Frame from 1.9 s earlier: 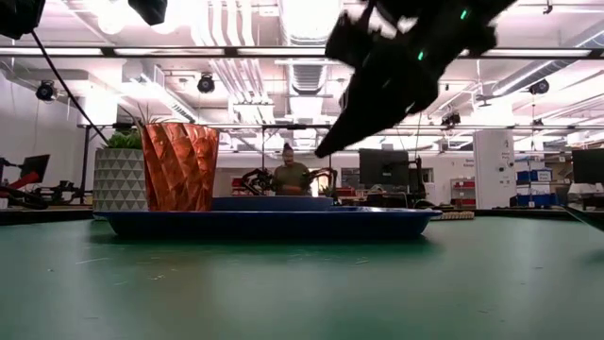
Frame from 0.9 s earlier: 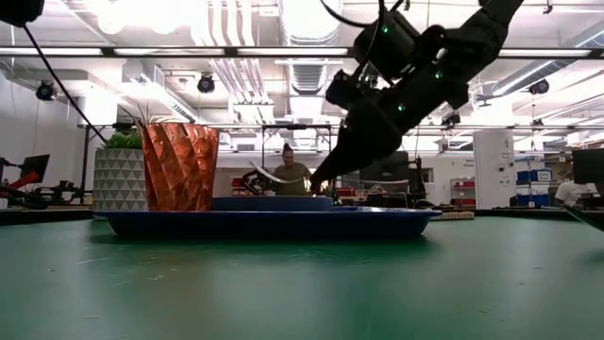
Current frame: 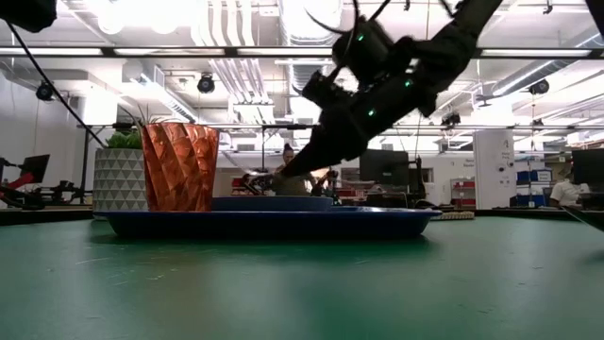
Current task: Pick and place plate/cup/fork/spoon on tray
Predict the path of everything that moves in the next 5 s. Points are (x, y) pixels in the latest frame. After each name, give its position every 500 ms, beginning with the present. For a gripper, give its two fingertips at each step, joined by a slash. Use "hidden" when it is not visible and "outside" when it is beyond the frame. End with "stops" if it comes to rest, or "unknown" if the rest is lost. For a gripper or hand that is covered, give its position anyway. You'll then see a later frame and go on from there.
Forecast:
silver fork: (293, 176) (298, 199) (304, 207) (305, 210) (307, 213) stops
left gripper: outside outside outside outside outside outside outside outside outside (217, 1)/(214, 11) (197, 3)/(195, 7)
right gripper: (283, 177)/(280, 173) (288, 203)/(285, 200) (293, 211)/(290, 208) (308, 207)/(305, 204) (323, 204)/(320, 200) (341, 205)/(337, 201) (362, 215)/(357, 210) (371, 210)/(366, 206) (352, 166)/(349, 162) (338, 129)/(335, 124) (332, 103)/(328, 97)

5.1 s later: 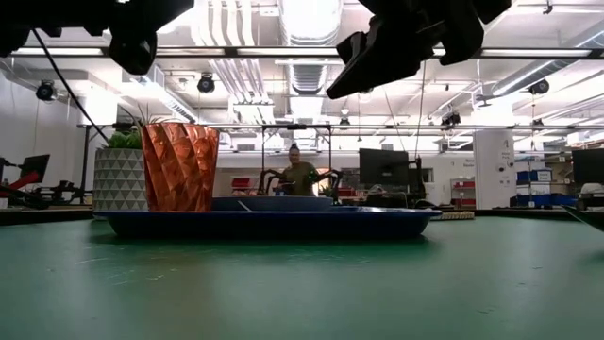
silver spoon: (593, 219) (593, 219) (593, 219) (593, 219) (593, 219) (575, 181) (486, 135) (356, 154) (311, 196) (305, 213) (304, 215)
right gripper: (331, 98)/(327, 92) (473, 112)/(449, 121) outside outside outside outside (501, 147)/(494, 143) (351, 164)/(347, 160) (310, 204)/(305, 202) (307, 223)/(302, 219) (309, 220)/(305, 215)

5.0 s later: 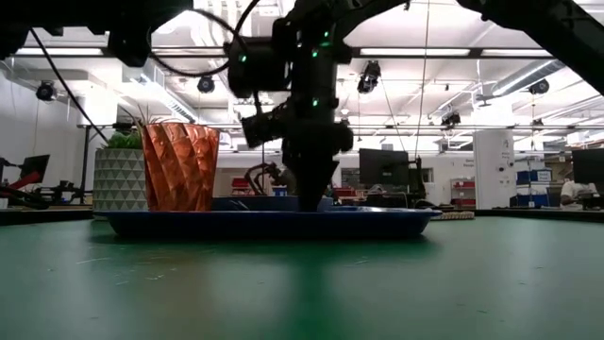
left gripper: (192, 3)/(191, 7) (159, 10)/(157, 14) (140, 12)/(139, 19) (133, 14)/(133, 22) (134, 18)/(135, 25) (139, 25)/(140, 33) (149, 18)/(150, 25) (177, 36)/(176, 43) (190, 56)/(187, 63) (183, 72)/(180, 78) (183, 71)/(180, 78)
right gripper: (309, 220)/(305, 215) (324, 156)/(319, 153) (351, 105)/(348, 101) (390, 80)/(388, 75) (429, 76)/(427, 71) (438, 84)/(436, 78) (421, 105)/(418, 101) (368, 144)/(364, 141) (330, 187)/(325, 182) (313, 220)/(307, 212) (303, 226)/(297, 218)

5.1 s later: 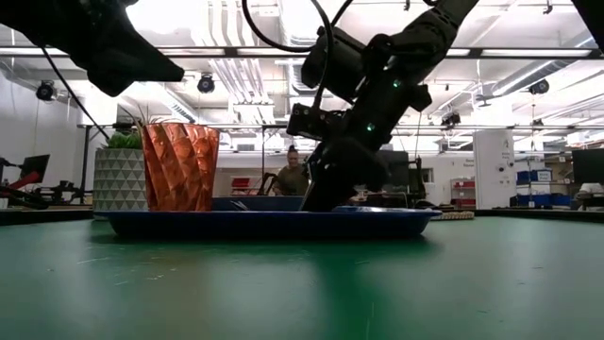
right gripper: (303, 226)/(298, 218) (302, 225)/(297, 219) (307, 224)/(301, 215) (317, 200)/(312, 196) (317, 212)/(313, 207) (312, 211)/(308, 206) (316, 220)/(312, 215) (317, 221)/(312, 216) (318, 221)/(313, 216) (316, 209)/(312, 204) (307, 175)/(304, 170)

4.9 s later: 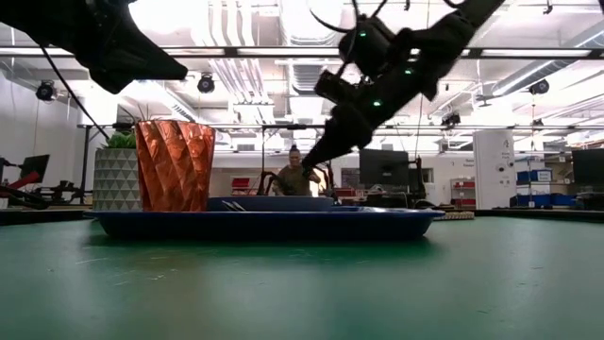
left gripper: (188, 70)/(185, 76) (188, 71)/(185, 77) (188, 71)/(185, 77) (190, 60)/(187, 68) (191, 60)/(189, 68) (202, 51)/(199, 58) (213, 59)/(206, 67) (188, 59)/(180, 67) (182, 66)/(175, 73) (169, 92)/(163, 94) (173, 123)/(166, 125)
right gripper: (305, 168)/(302, 163) (316, 201)/(311, 197) (317, 188)/(313, 184) (320, 134)/(317, 130) (339, 96)/(337, 92) (346, 82)/(344, 77) (348, 83)/(346, 77) (347, 80)/(345, 76) (348, 79)/(346, 74) (350, 83)/(347, 77) (351, 85)/(349, 80)

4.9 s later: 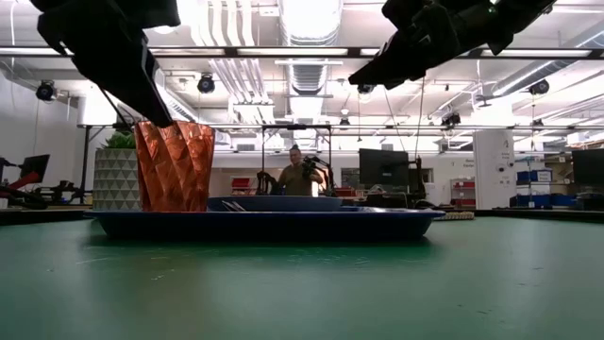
left gripper: (171, 126)/(163, 127) (183, 113)/(178, 115) (184, 99)/(178, 103) (179, 92)/(174, 95) (175, 84)/(169, 88) (171, 87)/(165, 91) (169, 98)/(162, 102) (174, 116)/(166, 118) (175, 121)/(168, 123) (155, 81)/(152, 85) (128, 80)/(126, 85)
right gripper: (351, 84)/(348, 79) (353, 88)/(350, 82) (353, 88)/(350, 82) (353, 88)/(351, 83) (353, 89)/(351, 83) (354, 90)/(351, 84) (355, 91)/(352, 85) (357, 88)/(354, 82) (365, 83)/(362, 77) (404, 74)/(402, 68) (445, 75)/(444, 69)

